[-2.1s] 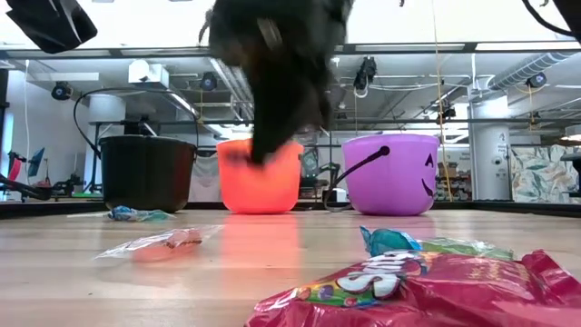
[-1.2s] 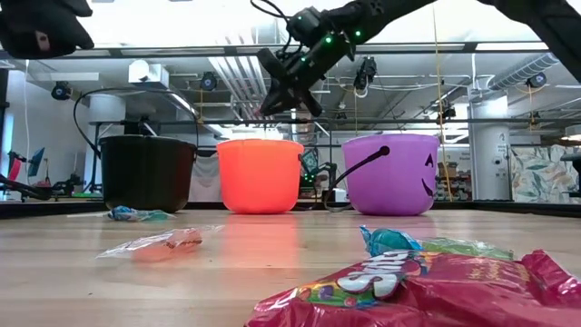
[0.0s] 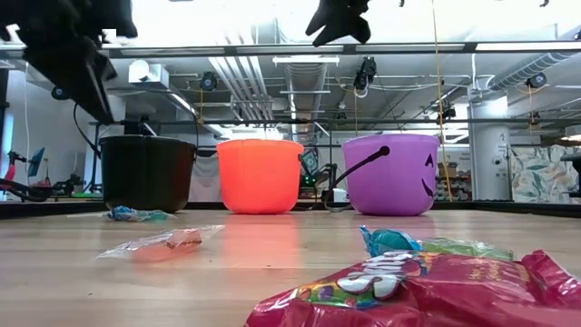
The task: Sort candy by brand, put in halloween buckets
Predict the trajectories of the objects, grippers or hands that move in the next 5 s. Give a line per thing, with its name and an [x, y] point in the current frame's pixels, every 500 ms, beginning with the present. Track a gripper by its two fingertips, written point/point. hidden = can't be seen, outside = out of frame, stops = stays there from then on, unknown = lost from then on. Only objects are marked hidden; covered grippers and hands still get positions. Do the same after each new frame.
teal lollipop in clear wrapper: [153, 215] [153, 215] [153, 215] [153, 217] [176, 168] [181, 51] [157, 47] [146, 103] [143, 128] hidden hidden
robot's left gripper: [109, 123]/[103, 119] [158, 174]/[161, 174] [159, 207]/[165, 212] [159, 221]/[164, 223] [183, 169]/[183, 169] [202, 23]/[202, 23] [156, 33]/[156, 33] [152, 102]/[152, 102] [151, 122]/[152, 122] [158, 98]/[162, 96] [142, 20]/[140, 11]
robot's right gripper: [309, 35]/[315, 45] [320, 57]/[326, 67] [320, 59]/[327, 69] [324, 61]/[331, 71] [324, 61]/[330, 71] [320, 58]/[327, 69] stops

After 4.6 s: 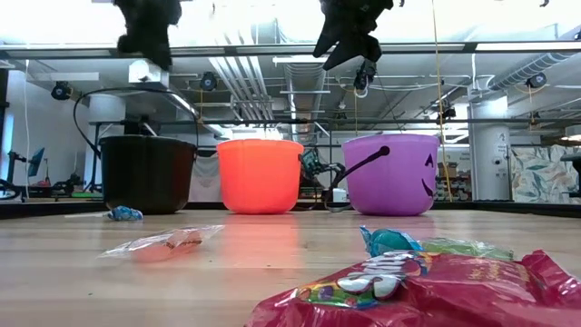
blue wrapped lollipop: [118, 214] [118, 214] [118, 214] [118, 214] [122, 214] [159, 217] [169, 217] [170, 217] [178, 217] [203, 166] [250, 84]
robot's left gripper: [167, 73]/[170, 69] [133, 39]/[131, 33] [109, 171]/[108, 171] [106, 200]/[106, 202] [110, 215]/[111, 219] [136, 213]/[134, 210] [164, 182]/[172, 176] [153, 208]/[185, 200] [154, 241]/[169, 242] [184, 193]/[184, 193] [249, 62]/[249, 62]
robot's right gripper: [317, 56]/[325, 68] [317, 56]/[325, 67] [318, 57]/[325, 67] [318, 57]/[325, 67] [318, 56]/[325, 67] [326, 61]/[333, 72] [326, 61]/[333, 71] [327, 59]/[331, 70] [329, 55]/[333, 67] [343, 57]/[346, 69] [353, 34]/[357, 47]

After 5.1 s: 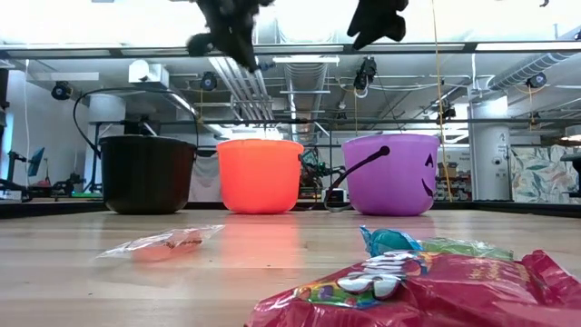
blue wrapped lollipop: [261, 66] [261, 113] hidden hidden hidden hidden hidden hidden hidden hidden hidden
robot's left gripper: [254, 70]/[254, 70] [255, 110]/[256, 109] [245, 101]/[251, 98] outside outside outside outside outside outside outside outside
robot's right gripper: [351, 36]/[355, 48] [345, 56]/[352, 67] [353, 54]/[361, 67] [487, 18]/[491, 43] outside outside outside outside [519, 171]/[520, 172] outside outside

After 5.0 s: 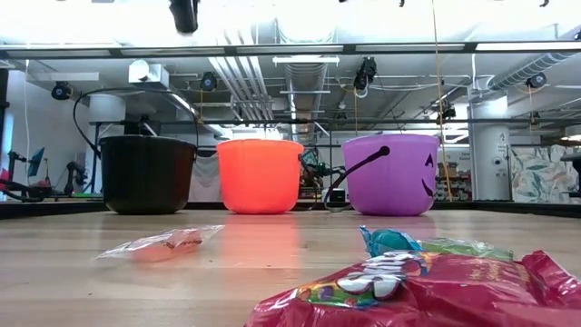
red lollipop in clear wrapper: hidden hidden hidden hidden hidden hidden [164, 80] [154, 113] hidden hidden hidden
robot's left gripper: outside outside outside outside outside outside [149, 86]/[149, 86] [150, 103]/[154, 104] [164, 78]/[169, 78] outside outside
robot's right gripper: outside outside outside outside outside outside outside/[303, 15] [311, 13]/[324, 29] outside/[360, 11] outside outside/[431, 4]

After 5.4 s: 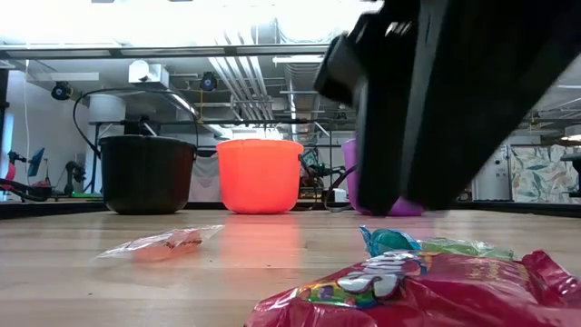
red Skittles packet: [427, 295] [354, 275] [280, 172] [337, 77] [389, 138] hidden hidden hidden hidden hidden hidden
robot's right gripper: [424, 134]/[383, 160] [362, 240]/[338, 238] [271, 161]/[270, 163] [332, 82]/[333, 82] [394, 130]/[399, 131] [383, 74]/[399, 85] outside outside outside outside outside

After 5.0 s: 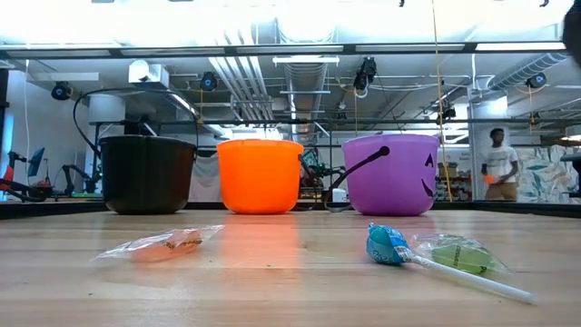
blue wrapped lollipop: hidden hidden hidden hidden [379, 49] [305, 68] [261, 79] hidden hidden hidden hidden
robot's right gripper: outside outside outside outside [381, 59]/[381, 59] [287, 58]/[287, 58] [257, 86]/[258, 87] [257, 90]/[263, 94] [335, 58]/[339, 66] [356, 52]/[359, 59] [359, 64]/[361, 72]

